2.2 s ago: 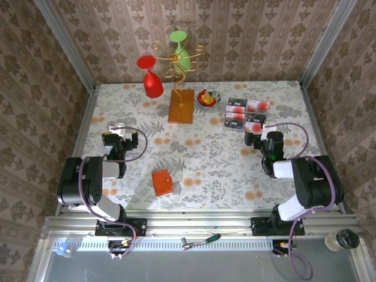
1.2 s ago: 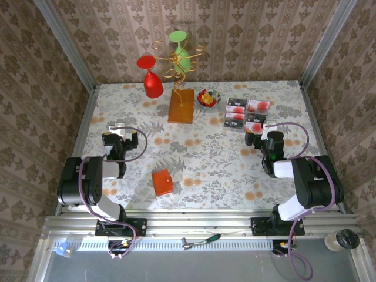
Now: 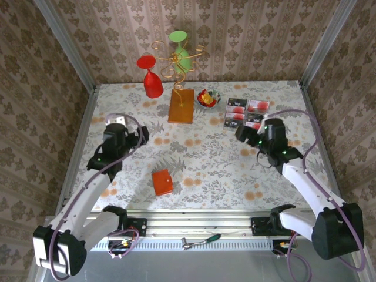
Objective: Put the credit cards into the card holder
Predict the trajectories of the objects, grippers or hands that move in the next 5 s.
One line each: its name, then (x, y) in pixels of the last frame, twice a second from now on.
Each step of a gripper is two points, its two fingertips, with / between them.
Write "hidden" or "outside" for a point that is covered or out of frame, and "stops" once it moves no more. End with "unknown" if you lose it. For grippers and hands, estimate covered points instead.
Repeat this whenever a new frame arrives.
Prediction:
orange card holder: (162, 182) (162, 182) (162, 182) (162, 182) (161, 182) (166, 171) (178, 154) (186, 147) (190, 144) (189, 141) (186, 138)
robot's left gripper: (121, 134)/(142, 129) (133, 169)/(154, 165) (131, 175)/(152, 170) (130, 175)/(152, 170) (131, 175)/(152, 170) (137, 171)/(157, 164) (163, 149)/(180, 145) (176, 140)/(189, 135) (180, 133)/(188, 126) (182, 135)/(189, 128) (183, 134)/(188, 128)
robot's right gripper: (238, 130)/(252, 134) (192, 179)/(199, 179) (171, 187)/(178, 188) (168, 189)/(175, 190) (167, 189)/(170, 189) (173, 180)/(173, 181) (183, 156)/(183, 156) (192, 154)/(192, 154) (196, 149)/(196, 149) (193, 146)/(193, 147) (191, 146)/(191, 146)

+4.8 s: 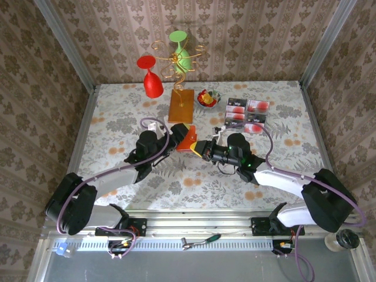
robot's left gripper: (184, 133)/(189, 126) (183, 133)/(186, 128) (182, 131)/(183, 129) (180, 134)/(181, 133) (180, 135)/(181, 134) (180, 135)/(181, 134) (181, 138)/(181, 137) (181, 136)/(182, 135) (183, 133)/(184, 132) (183, 130)/(183, 129) (183, 129)/(184, 128)
robot's right gripper: (191, 147)/(191, 147) (191, 146)/(191, 146) (191, 147)/(191, 147) (207, 140)/(212, 144) (193, 140)/(203, 141) (186, 142)/(195, 141) (193, 146)/(193, 146) (206, 150)/(214, 152) (189, 137)/(199, 140) (194, 135)/(197, 137) (198, 136)/(201, 138)

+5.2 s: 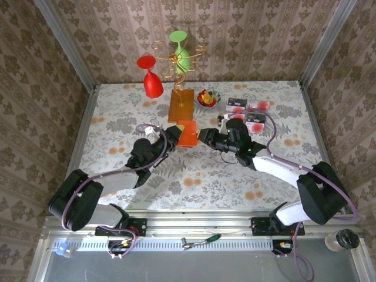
orange card holder: (187, 133) (188, 128) (189, 125) (189, 125) (188, 132) (187, 144) (190, 155) (191, 162) (192, 164) (190, 165) (186, 166)
robot's left gripper: (183, 127)/(183, 126) (184, 122)/(184, 121) (185, 119)/(185, 118) (186, 118)/(186, 117) (183, 131)/(184, 125) (181, 140)/(184, 135) (180, 151)/(186, 146) (180, 153)/(190, 151) (181, 151)/(195, 153) (175, 156)/(188, 159) (165, 163)/(179, 165)
robot's right gripper: (198, 134)/(201, 136) (196, 129)/(200, 133) (195, 127)/(196, 129) (195, 127)/(195, 127) (197, 135)/(197, 135) (198, 145)/(199, 145) (200, 154)/(200, 154) (202, 161)/(202, 162) (202, 161)/(202, 162) (203, 163)/(203, 164) (204, 165)/(204, 165)

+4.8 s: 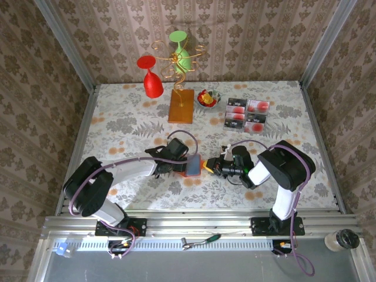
robot's left gripper: (168, 160)/(181, 162) (165, 164)/(178, 166) (164, 164)/(178, 166) (165, 163)/(178, 165) (165, 163)/(178, 165) (161, 163)/(175, 164) (156, 165)/(170, 167) (154, 165)/(168, 166) (155, 164)/(168, 166) (155, 163)/(169, 165) (157, 163)/(171, 165)
robot's right gripper: (204, 164)/(204, 165) (204, 165)/(204, 165) (204, 162)/(208, 166) (206, 146)/(210, 147) (193, 161)/(196, 162) (195, 164)/(197, 164) (196, 164)/(198, 165) (195, 163)/(197, 163) (181, 159)/(183, 160) (180, 162)/(182, 162) (180, 162)/(182, 162)

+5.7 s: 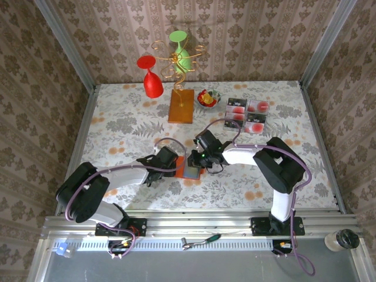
robot's left gripper: (157, 165)/(171, 166) (158, 167)/(171, 168) (158, 167)/(171, 168) (157, 167)/(171, 168) (163, 165)/(176, 165) (164, 167)/(175, 168) (165, 165)/(179, 167) (166, 166)/(180, 167) (166, 166)/(180, 167) (168, 161)/(182, 163) (169, 159)/(183, 161)
robot's right gripper: (189, 164)/(190, 164) (191, 162)/(192, 163) (180, 158)/(181, 158) (180, 161)/(181, 162) (180, 161)/(181, 161) (185, 154)/(186, 154) (195, 159)/(197, 160) (197, 159)/(199, 159) (196, 162)/(198, 162) (202, 160)/(204, 160) (201, 162)/(203, 162)

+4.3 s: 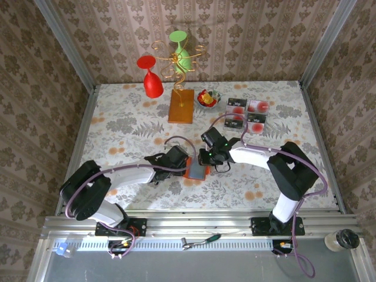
robot's left gripper: (167, 163)/(181, 165) (170, 158)/(184, 160) (165, 165)/(178, 166) (165, 165)/(179, 167) (170, 155)/(185, 156) (173, 162)/(186, 163) (172, 165)/(187, 167) (174, 164)/(189, 166) stops
robot's right gripper: (201, 161)/(202, 161) (202, 161)/(204, 161) (200, 163)/(201, 163) (199, 163)/(200, 163) (199, 164)/(201, 164) (200, 162)/(202, 162) (200, 162)/(202, 162) (199, 164)/(201, 164) (197, 163)/(198, 163) (194, 162)/(198, 162) (194, 157)/(203, 159)

